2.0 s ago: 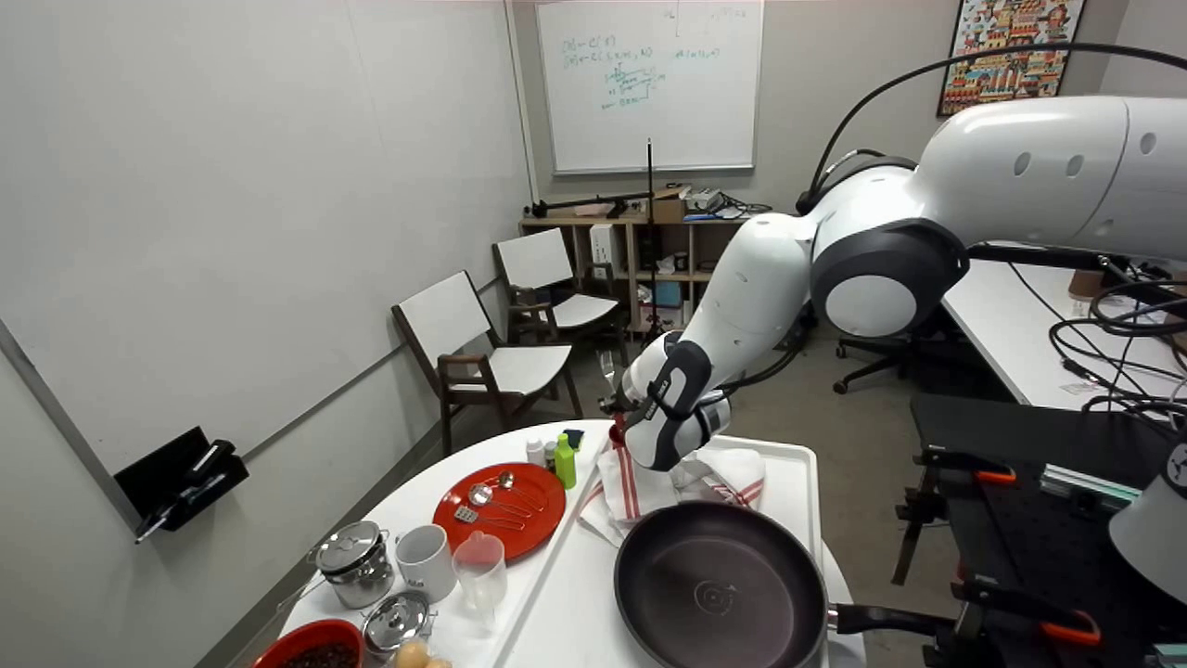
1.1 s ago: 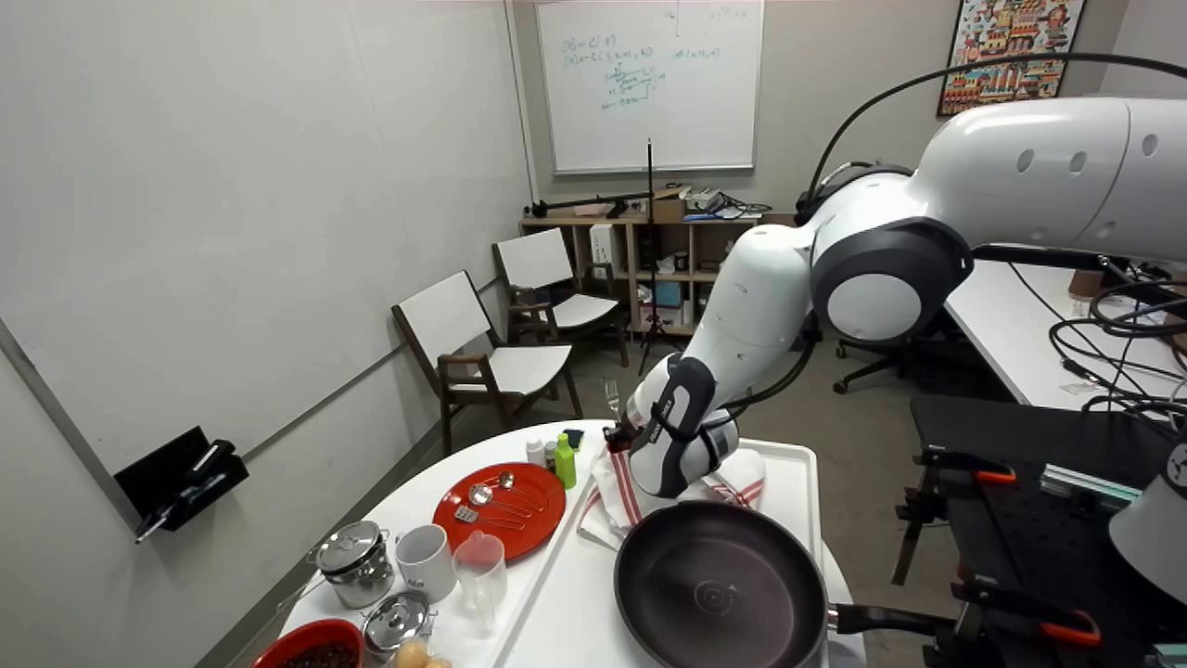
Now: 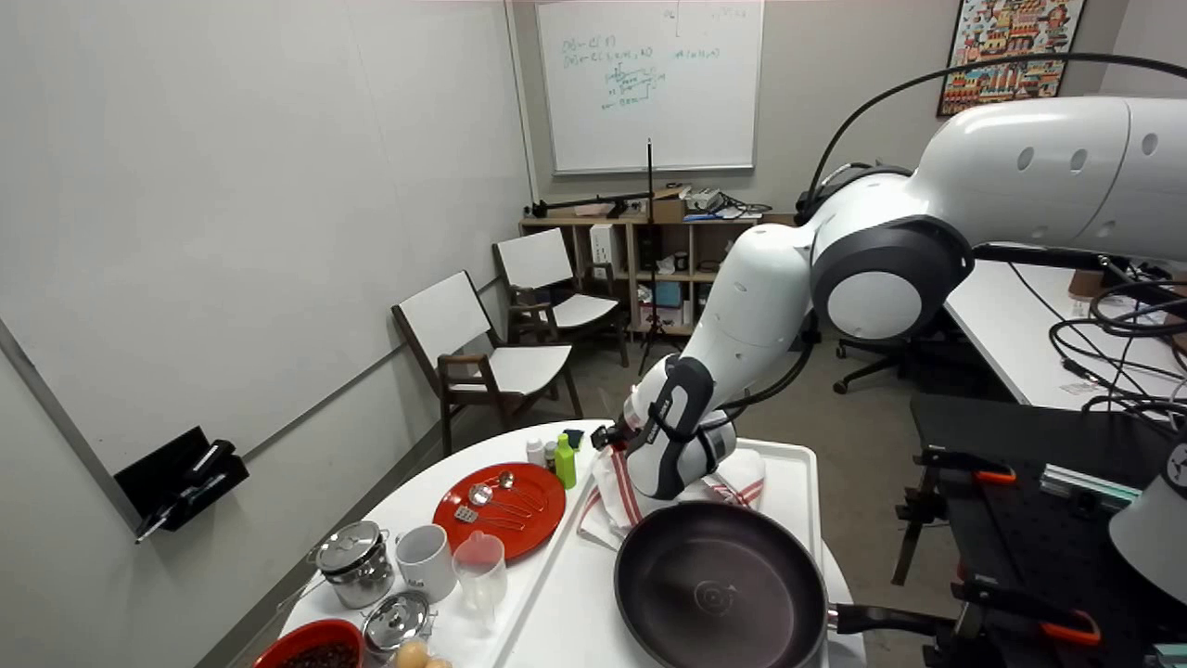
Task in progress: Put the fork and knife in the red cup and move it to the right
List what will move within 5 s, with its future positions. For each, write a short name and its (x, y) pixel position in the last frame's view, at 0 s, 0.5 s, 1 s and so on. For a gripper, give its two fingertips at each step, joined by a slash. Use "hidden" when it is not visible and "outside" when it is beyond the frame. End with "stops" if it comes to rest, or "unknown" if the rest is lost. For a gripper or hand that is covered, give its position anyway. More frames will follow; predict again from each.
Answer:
gripper: (635, 438)/(598, 446) (622, 442)/(585, 452) (602, 427)/(565, 436) (608, 428)/(573, 436) (646, 427)/(612, 437) (665, 419)/(632, 432) (670, 408)/(637, 423) (651, 398)/(618, 416) (636, 407)/(604, 425) (639, 410)/(608, 428) (637, 427)/(606, 445)

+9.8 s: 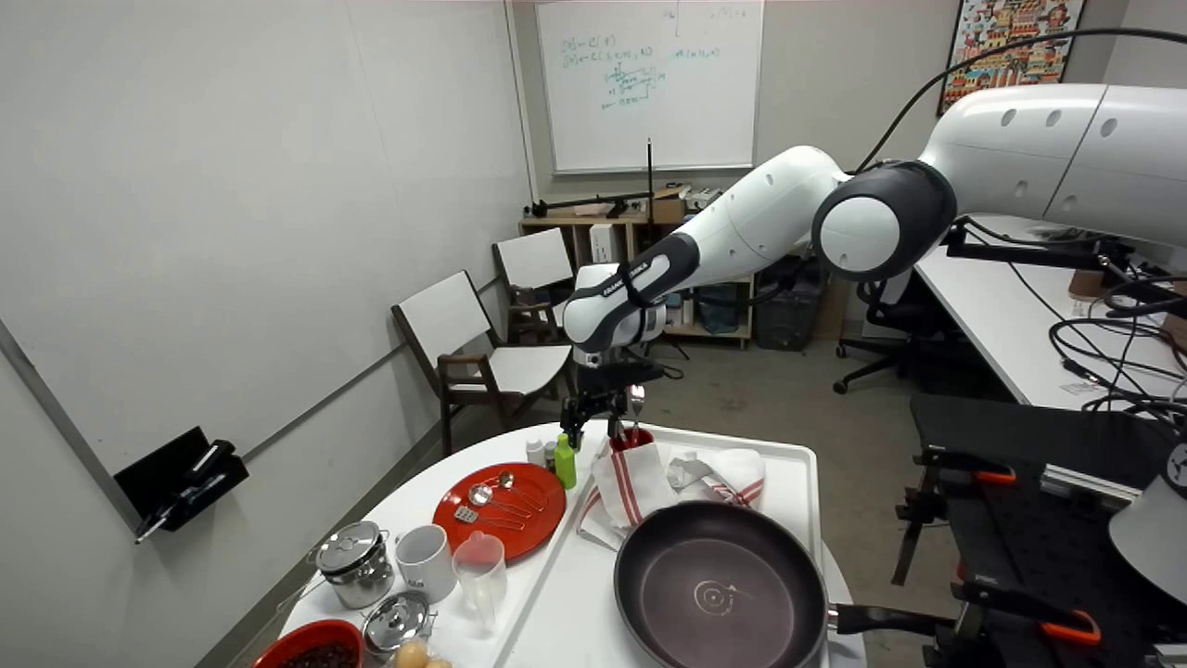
gripper: (613, 435)/(579, 448) (617, 436)/(584, 449) (632, 435)/(599, 449) (639, 432)/(607, 447) (638, 440)/(606, 455) (638, 445)/(607, 461) (638, 447)/(611, 461) (629, 453)/(619, 458) (624, 446)/(621, 447) (622, 435)/(620, 437) (621, 425)/(618, 426)

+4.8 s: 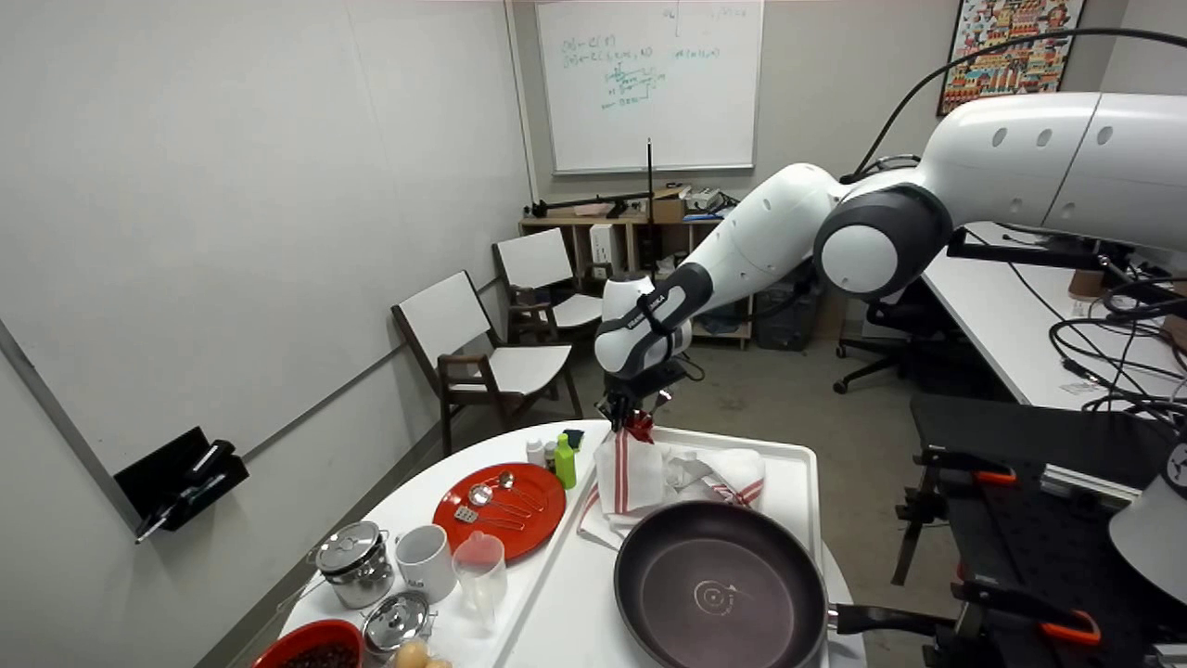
red cup: (634, 434) (633, 437) (632, 440) (629, 439) (630, 441) (629, 447) (622, 457) (614, 466) (605, 478) (596, 498) (587, 525)
silver knife: (618, 417) (621, 425) (623, 432) hidden hidden hidden (610, 460) (612, 478) (615, 495) (615, 513) (617, 537)
white towel with red stripes: (668, 484) (668, 485) (668, 487) (668, 489) (668, 493) (668, 495) (668, 497) (668, 498) (668, 500) (666, 503) (663, 509)
gripper: (621, 428)/(618, 430) (620, 423)/(617, 425) (618, 437)/(617, 439) (621, 448)/(620, 451) (629, 447)/(628, 451) (632, 459)/(632, 463) (629, 469)/(631, 474) (625, 475)/(628, 479) (621, 487)/(624, 491) (617, 505)/(621, 508) (609, 529)/(614, 531)

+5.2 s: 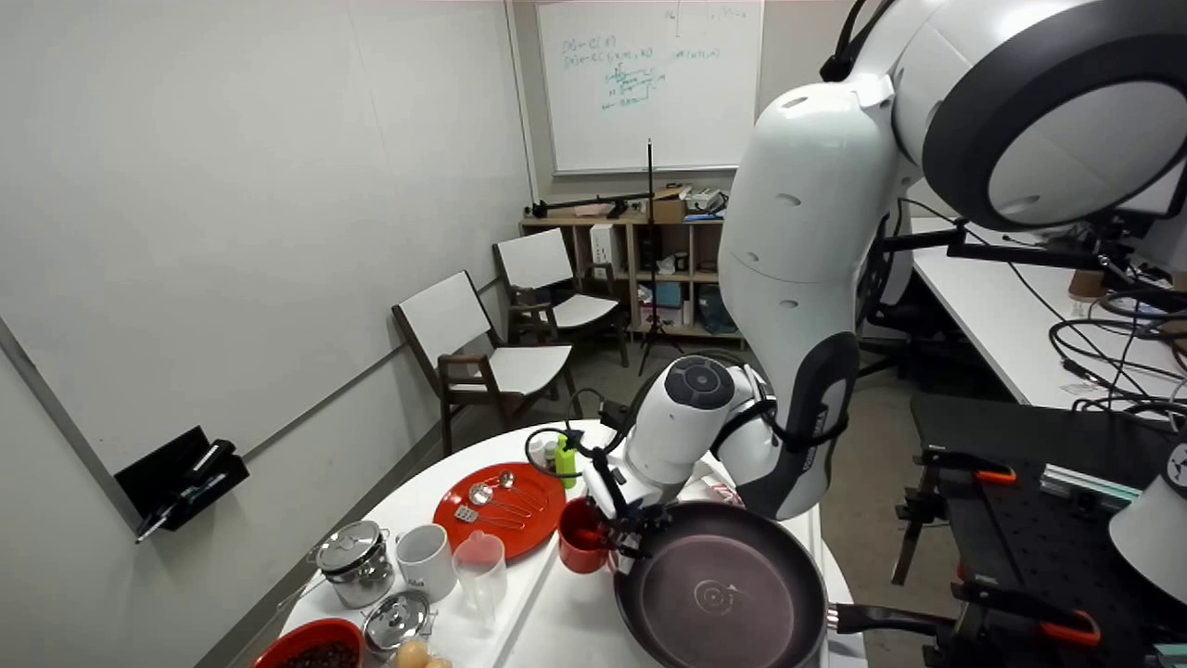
red cup: (584, 536) (586, 568) (590, 594) (591, 602) (588, 605) (579, 606) (578, 618) stops
silver fork: hidden hidden (593, 562) (592, 565) (589, 568) (581, 575) (574, 585) stops
silver knife: (619, 547) (629, 577) (634, 605) (633, 610) (625, 612) (612, 616) (583, 604) stops
gripper: (608, 538)/(613, 539) (610, 566)/(616, 567) (617, 587)/(622, 587) (618, 595)/(623, 594) (614, 597)/(620, 597) (606, 597)/(612, 596) (586, 592)/(620, 592) (576, 580)/(636, 581) stops

